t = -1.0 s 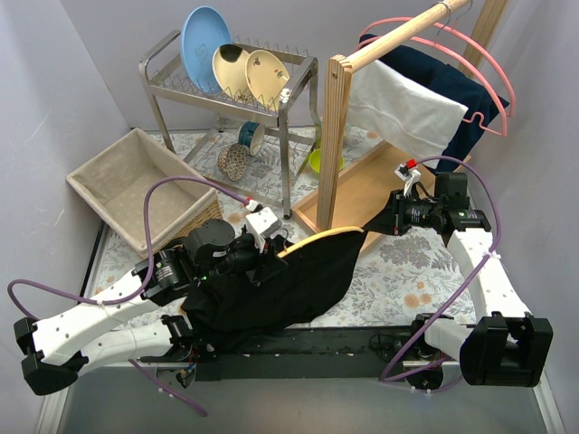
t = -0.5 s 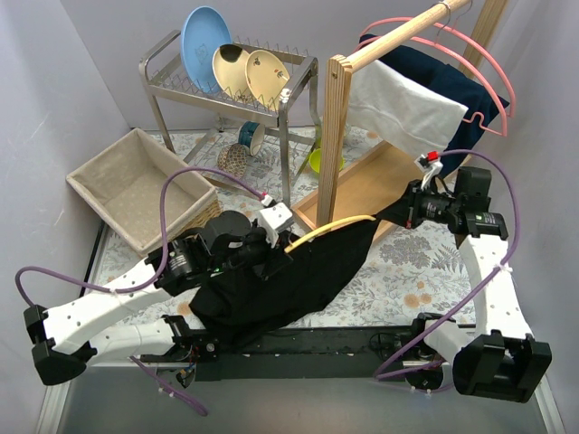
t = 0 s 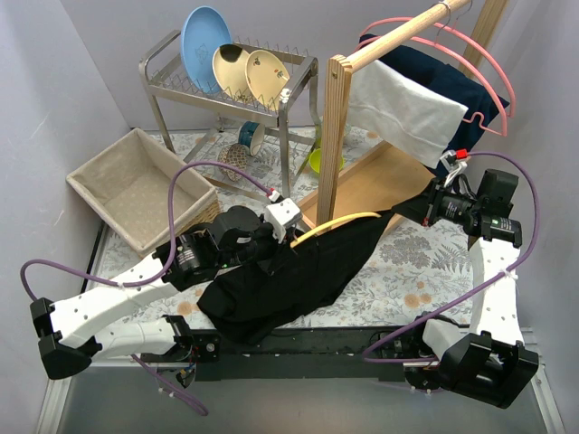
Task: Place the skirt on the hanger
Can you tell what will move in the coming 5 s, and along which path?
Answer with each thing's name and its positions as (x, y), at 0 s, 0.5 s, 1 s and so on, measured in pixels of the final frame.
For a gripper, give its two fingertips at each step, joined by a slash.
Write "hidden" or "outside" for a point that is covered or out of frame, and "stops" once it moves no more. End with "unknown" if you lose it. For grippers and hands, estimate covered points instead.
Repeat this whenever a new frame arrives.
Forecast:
black pleated skirt: (294, 274) (287, 280) (280, 286) (279, 290) (288, 290) (298, 290) (331, 257) (329, 260) (329, 263) (345, 267) (384, 263)
yellow hanger: (323, 231) (320, 240) (317, 250) (318, 256) (328, 256) (337, 256) (357, 219) (357, 220) (358, 219) (369, 223) (409, 222)
robot's left gripper: (291, 251)/(294, 254) (301, 246)/(304, 249) (292, 267)/(294, 270) (299, 269)/(300, 272) (304, 269)/(305, 273) (269, 232)/(289, 263) (247, 254)/(271, 270) (257, 234)/(259, 234) (248, 227)/(250, 228) (237, 222)/(257, 236) (230, 212)/(254, 234)
robot's right gripper: (393, 205)/(393, 205) (374, 200)/(374, 200) (366, 202)/(369, 195) (355, 260)/(351, 234) (334, 260)/(334, 257) (353, 255)/(353, 251) (371, 224)/(372, 221) (371, 225)/(372, 222) (375, 224)/(375, 221) (384, 230)/(385, 227) (431, 230)/(433, 227)

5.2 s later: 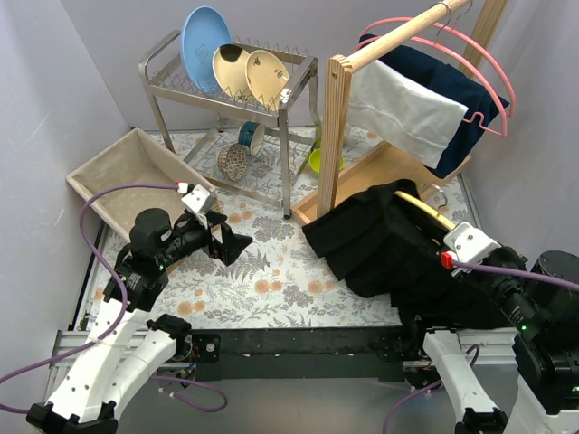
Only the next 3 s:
black pleated skirt: (407, 258) (432, 214) (420, 149) (411, 135) (406, 132) (401, 130) (400, 130)
yellow hanger: (434, 220) (448, 144) (433, 77) (425, 66) (423, 69) (422, 72) (422, 73)
robot's left gripper: (227, 217)/(252, 238) (225, 221)/(249, 243) (223, 223)/(248, 246) (223, 223)/(248, 247) (225, 223)/(250, 243) (201, 209)/(231, 223) (193, 213)/(224, 227)
robot's right gripper: (465, 236)/(468, 234) (465, 139)/(469, 136) (454, 78)/(458, 75) (431, 78)/(434, 76) (439, 96)/(480, 66) (455, 146)/(512, 127) (461, 163)/(517, 150)

